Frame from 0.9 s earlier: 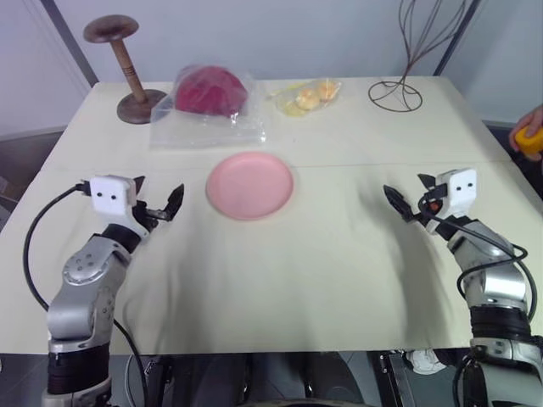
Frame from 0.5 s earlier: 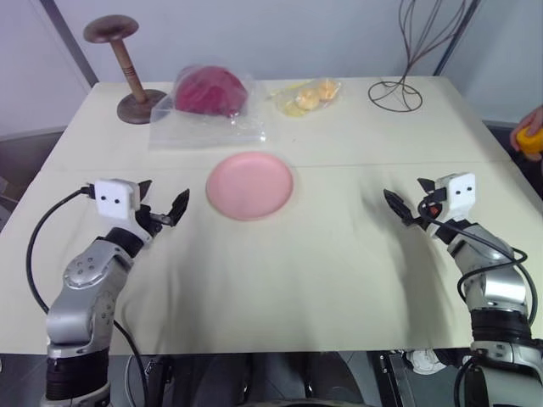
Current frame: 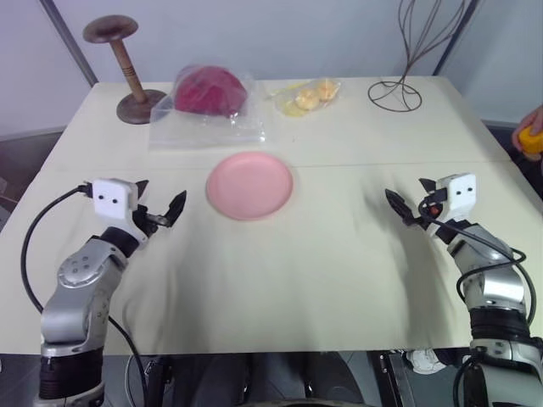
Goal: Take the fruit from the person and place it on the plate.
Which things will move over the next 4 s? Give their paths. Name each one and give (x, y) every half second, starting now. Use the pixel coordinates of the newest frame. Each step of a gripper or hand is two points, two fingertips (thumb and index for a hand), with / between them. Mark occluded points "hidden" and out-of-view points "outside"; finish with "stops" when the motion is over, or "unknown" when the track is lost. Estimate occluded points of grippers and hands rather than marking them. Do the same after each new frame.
yellow bell pepper: (534, 140) (536, 132) (384, 93) (380, 103) (388, 101) (396, 99) (404, 103) (335, 133) (274, 159)
left gripper: (149, 180)/(187, 190) (148, 178)/(185, 188) (155, 171)/(190, 186) (184, 145)/(213, 176) (193, 149)/(219, 181) (202, 153)/(224, 186) (197, 152)/(220, 184) (180, 170)/(207, 197) (168, 182)/(198, 206)
right gripper: (385, 189)/(419, 179) (382, 188)/(416, 179) (381, 188)/(414, 178) (381, 180)/(414, 172) (382, 140)/(413, 135) (384, 100)/(412, 99) (379, 98)/(410, 97) (311, 135)/(339, 131) (255, 165)/(280, 156)
human hand: (532, 134)/(518, 150) (540, 120)/(521, 142) (394, 75)/(351, 95) (389, 85)/(343, 108) (398, 83)/(349, 107) (408, 81)/(355, 107) (411, 77)/(360, 112) (477, 121)/(449, 134) (523, 150)/(508, 145)

